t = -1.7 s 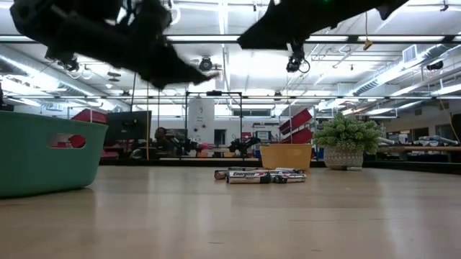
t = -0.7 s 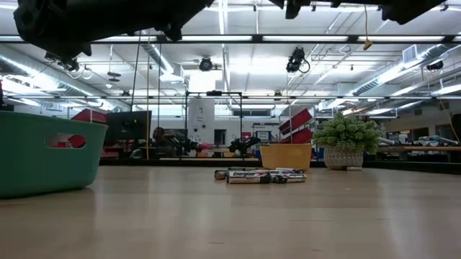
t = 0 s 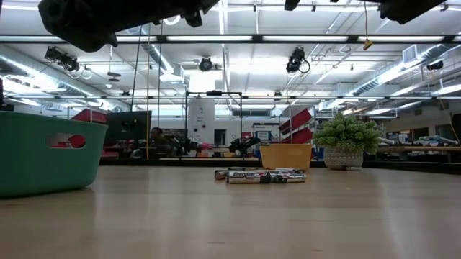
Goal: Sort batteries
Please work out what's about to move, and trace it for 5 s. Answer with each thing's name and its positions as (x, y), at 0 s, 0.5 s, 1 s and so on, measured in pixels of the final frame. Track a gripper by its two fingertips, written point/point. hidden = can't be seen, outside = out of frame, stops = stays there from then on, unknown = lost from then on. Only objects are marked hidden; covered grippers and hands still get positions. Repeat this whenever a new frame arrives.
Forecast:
robot's left gripper: outside outside outside (246, 38)/(249, 31) (220, 63)/(224, 61) (217, 65)/(221, 63) (217, 65)/(221, 63) (210, 82)/(214, 82) (207, 118)/(206, 120) (193, 122)/(192, 125) (197, 118)/(197, 121)
robot's right gripper: outside outside outside (251, 5)/(253, 6) (271, 79)/(273, 80) (273, 130)/(276, 131) (271, 133)/(275, 134) (261, 104)/(267, 106) (250, 95)/(253, 97) (245, 144)/(248, 143) (254, 165)/(257, 163)

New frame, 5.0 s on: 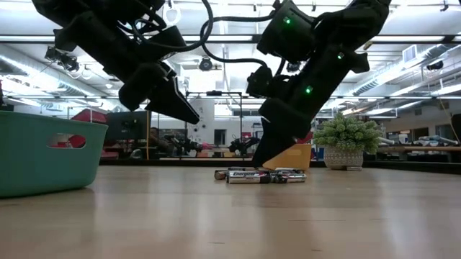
black and copper battery: (228, 175) (228, 175) (228, 175) (228, 175) (228, 175) (227, 175) (224, 169) (232, 122) (248, 63) (257, 43) (256, 42)
robot's left gripper: (197, 118)/(197, 121) (204, 115)/(206, 115) (220, 145)/(224, 145) (217, 174)/(222, 176) (212, 180)/(216, 184) (211, 185)/(211, 186) (210, 172)/(210, 172) (219, 128)/(219, 128) (243, 46)/(243, 46) (244, 51)/(244, 51) (245, 46)/(246, 46)
robot's right gripper: (254, 165)/(257, 163) (248, 151)/(249, 149) (282, 84)/(284, 84) (286, 77)/(288, 77) (285, 84)/(287, 84) (285, 84)/(287, 84) (285, 84)/(287, 84) (266, 71)/(266, 73) (267, 44)/(266, 49) (264, 35)/(264, 40) (262, 37)/(262, 42)

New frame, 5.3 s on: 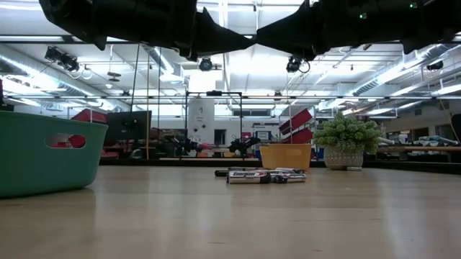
black and copper battery: (255, 40) (254, 39) (254, 42) (252, 47) (266, 74) (284, 112) hidden hidden hidden hidden hidden
robot's left gripper: (246, 43)/(246, 43) (246, 42)/(246, 42) (246, 46)/(246, 46) (245, 48)/(246, 47) (233, 71)/(238, 71) (228, 83)/(233, 85) (217, 120)/(216, 123) (216, 120)/(216, 123) (220, 148)/(218, 153) (220, 160)/(220, 166) (216, 169)/(213, 174)
robot's right gripper: (257, 35)/(258, 40) (257, 37)/(257, 41) (257, 37)/(257, 40) (256, 41)/(256, 42) (265, 54)/(266, 54) (284, 109)/(285, 109) (283, 133)/(285, 134) (281, 137)/(284, 138) (271, 96)/(273, 97) (270, 76)/(272, 78) (270, 75)/(272, 77)

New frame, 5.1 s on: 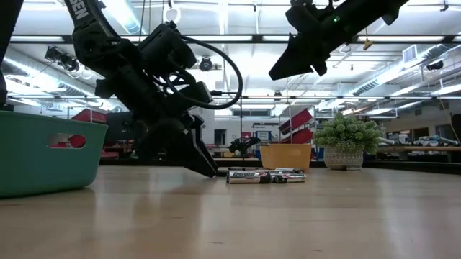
robot's left gripper: (215, 170)/(213, 175) (214, 172)/(211, 176) (221, 166)/(218, 170) (227, 174)/(224, 179) (243, 154)/(240, 158) (231, 171)/(227, 175) (229, 174)/(224, 177) (230, 172)/(225, 175) (235, 162)/(233, 164) (229, 169)/(228, 172) (228, 172)/(225, 174)
robot's right gripper: (270, 75)/(272, 77) (270, 74)/(271, 76) (270, 75)/(271, 77) (269, 74)/(271, 76) (269, 73)/(271, 75) (269, 73)/(271, 75) (269, 73)/(271, 75) (269, 73)/(271, 75) (268, 72)/(270, 74) (257, 47)/(258, 49) (253, 30)/(253, 31)

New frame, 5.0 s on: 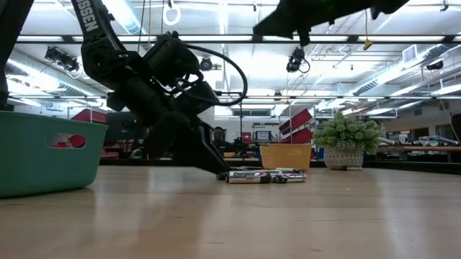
black and copper battery: (225, 176) (226, 176) (229, 177) (228, 177) (228, 177) (228, 177) (228, 177) (228, 177) (227, 177) (201, 176) (170, 174)
robot's left gripper: (228, 172)/(225, 174) (229, 170)/(224, 171) (226, 174)/(224, 176) (218, 167)/(217, 170) (211, 157)/(208, 160) (223, 143)/(220, 147) (229, 144)/(233, 145) (230, 159)/(238, 158) (225, 171)/(233, 172) (220, 171)/(226, 174) (207, 128)/(210, 125)
robot's right gripper: (253, 30)/(253, 31) (263, 29)/(263, 29) (262, 45)/(262, 45) (263, 49)/(263, 49) (244, 14)/(244, 14) (255, 13)/(255, 13) (269, 34)/(269, 34) (270, 35)/(270, 35) stops

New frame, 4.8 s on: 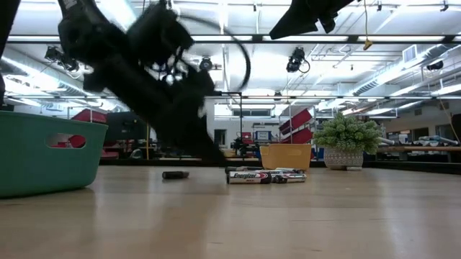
black and copper battery: (176, 175) (165, 174) (163, 173) (166, 174) (170, 173) (183, 166) (220, 132) (250, 73) (256, 56) (257, 48) (257, 47)
robot's left gripper: (222, 162)/(228, 162) (160, 130)/(162, 130) (160, 159)/(161, 159) (157, 181)/(158, 185) (159, 182)/(159, 183) (174, 172)/(174, 172) (215, 132)/(215, 133) (248, 74)/(248, 74) (253, 57)/(253, 57) (254, 50)/(254, 50) (254, 51)/(254, 51)
robot's right gripper: (271, 37)/(271, 37) (272, 37)/(272, 37) (272, 37)/(272, 37) (272, 37)/(272, 37) (272, 38)/(272, 38) (272, 38)/(272, 38) (264, 29)/(264, 29) (279, 46)/(279, 46) (262, 42)/(263, 46) stops

